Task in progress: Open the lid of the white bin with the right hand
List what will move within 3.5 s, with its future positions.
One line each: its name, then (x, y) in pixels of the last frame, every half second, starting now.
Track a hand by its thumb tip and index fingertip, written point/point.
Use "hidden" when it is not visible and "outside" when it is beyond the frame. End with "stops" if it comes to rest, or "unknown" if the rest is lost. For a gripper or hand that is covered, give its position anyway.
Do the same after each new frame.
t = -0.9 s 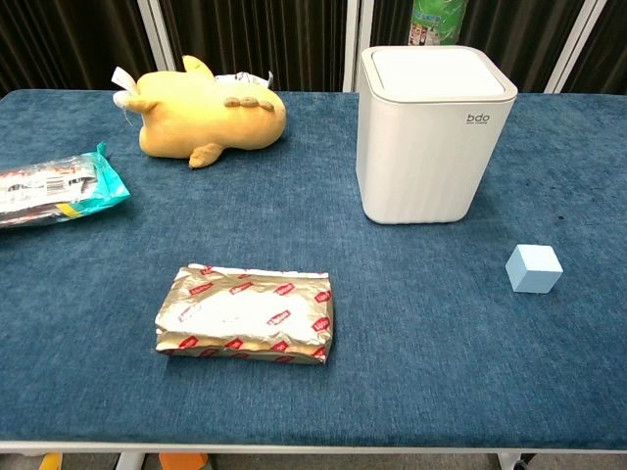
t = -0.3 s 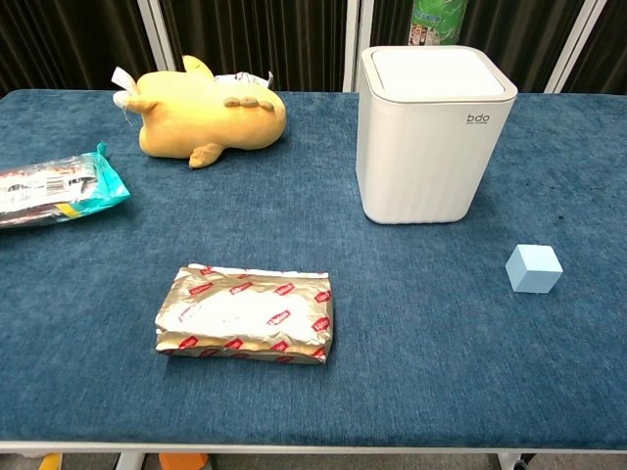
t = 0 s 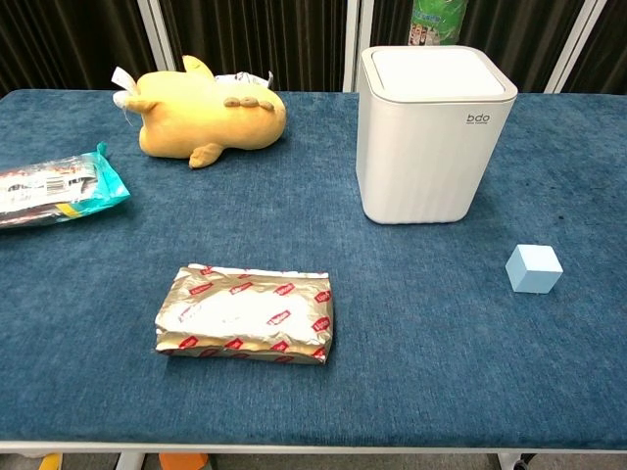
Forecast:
white bin lid: (436, 72) (436, 73) (436, 74) (429, 43) (426, 32) stops
light blue cube: (534, 268) (534, 268) (534, 268) (534, 268) (534, 268) (534, 268) (540, 273) (551, 147)
five-fingered robot hand: outside (481, 150)/(452, 67) (469, 159)/(443, 87) (491, 110)/(475, 22) (562, 194)/(530, 81) (580, 281)/(538, 188) (557, 297)/(535, 241) (557, 175)/(550, 115)

